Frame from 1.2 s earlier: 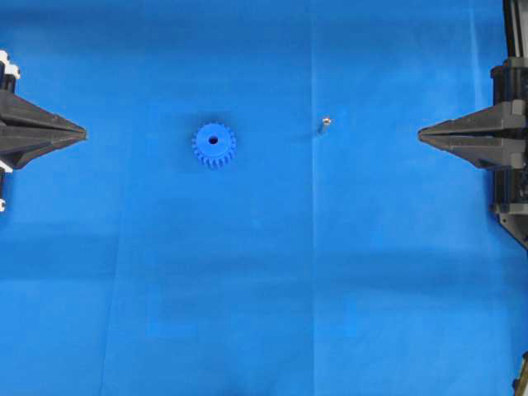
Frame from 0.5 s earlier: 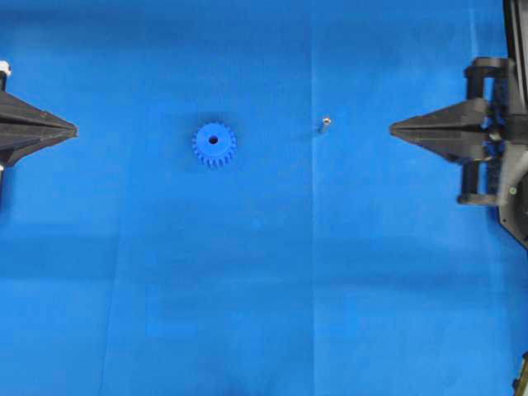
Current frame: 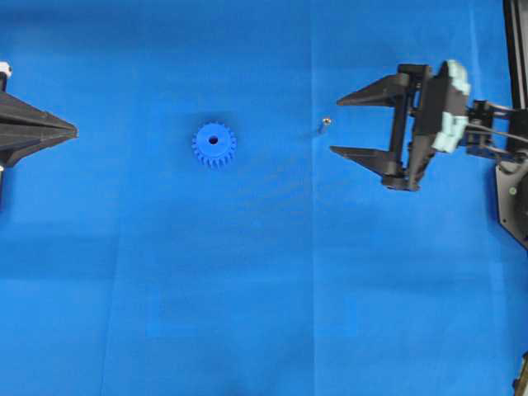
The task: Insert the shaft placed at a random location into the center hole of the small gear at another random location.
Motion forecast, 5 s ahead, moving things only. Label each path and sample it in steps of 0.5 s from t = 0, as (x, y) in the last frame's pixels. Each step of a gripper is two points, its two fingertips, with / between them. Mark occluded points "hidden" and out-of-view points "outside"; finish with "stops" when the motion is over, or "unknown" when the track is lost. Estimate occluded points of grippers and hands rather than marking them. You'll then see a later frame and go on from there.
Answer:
small metal shaft: (325, 125) (325, 125) (325, 125) (326, 122) (327, 117) (326, 112) (270, 117) (230, 122) (210, 129) (210, 133) (212, 135)
robot's right gripper: (332, 144)/(342, 99) (318, 132)/(332, 95) (320, 125)/(329, 103) (323, 117)/(325, 113) (326, 107)/(328, 102) (323, 109)/(325, 104) (262, 112)/(264, 107) (214, 118)/(215, 113) (202, 122)/(203, 118) (203, 127)/(204, 123) (203, 129)/(205, 125)

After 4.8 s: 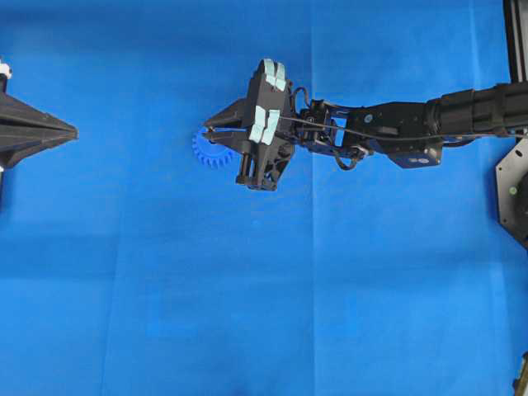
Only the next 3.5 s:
robot's right gripper: (203, 127)/(204, 123) (206, 134)/(207, 129) (207, 135)/(208, 131) (204, 142)/(210, 124) (199, 143)/(211, 103) (200, 137)/(212, 94) (248, 148)/(258, 106) (292, 152)/(302, 110)

